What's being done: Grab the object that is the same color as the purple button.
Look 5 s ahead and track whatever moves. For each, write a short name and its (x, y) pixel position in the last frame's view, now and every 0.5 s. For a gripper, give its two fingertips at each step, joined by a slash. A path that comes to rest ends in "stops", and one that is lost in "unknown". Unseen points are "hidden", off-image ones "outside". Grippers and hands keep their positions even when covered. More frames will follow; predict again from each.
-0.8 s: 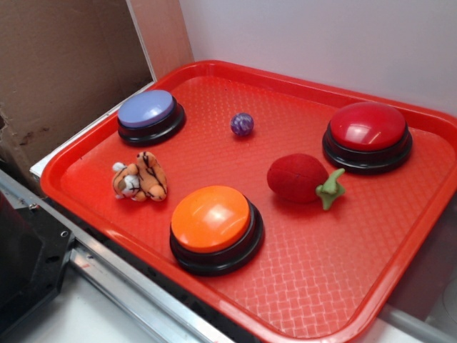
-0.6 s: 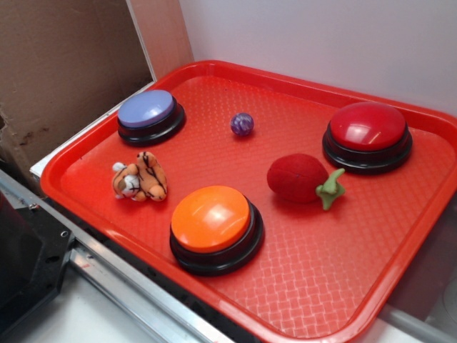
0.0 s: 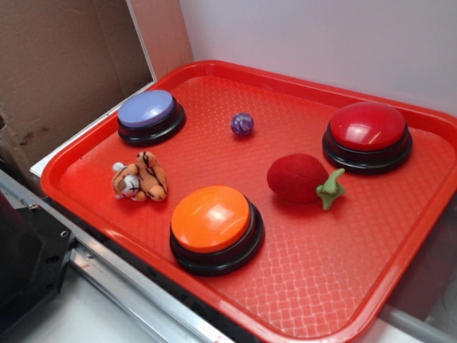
robot's right gripper: outside outside outside/(273, 10) (229, 44)/(252, 59) (215, 45)/(239, 58) (210, 43)/(235, 56) (197, 49)/(222, 62) (206, 87)/(232, 99) (235, 113)/(261, 125) (231, 130)/(254, 146) (226, 134)/(241, 146)

